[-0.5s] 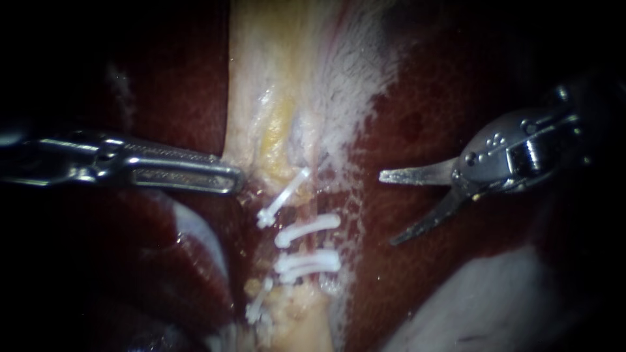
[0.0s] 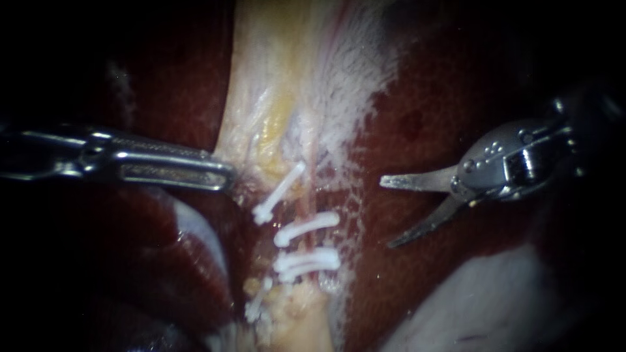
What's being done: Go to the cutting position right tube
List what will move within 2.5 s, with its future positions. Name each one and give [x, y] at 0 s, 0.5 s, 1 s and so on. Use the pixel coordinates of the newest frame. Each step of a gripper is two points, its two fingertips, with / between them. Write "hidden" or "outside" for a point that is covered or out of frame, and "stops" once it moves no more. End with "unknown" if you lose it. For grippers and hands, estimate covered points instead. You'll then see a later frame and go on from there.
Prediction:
pale gallbladder with tube: [282, 106] [271, 115] stops
white surgical clip: [279, 194] [248, 198] stops
white surgical clip: [305, 227] [297, 239] stops
pair of white surgical clips: [306, 263] [300, 274] stops
left gripper: [236, 170]/[232, 186] [205, 156]/[201, 171] [203, 158]/[199, 173] [205, 159]/[200, 173] [208, 160]/[203, 173] [210, 160]/[205, 175]
right gripper: [380, 181]/[388, 245] [347, 226]/[344, 282] [317, 232]/[314, 277] [300, 248]/[299, 264] [290, 249]/[286, 266] [289, 249]/[286, 264]

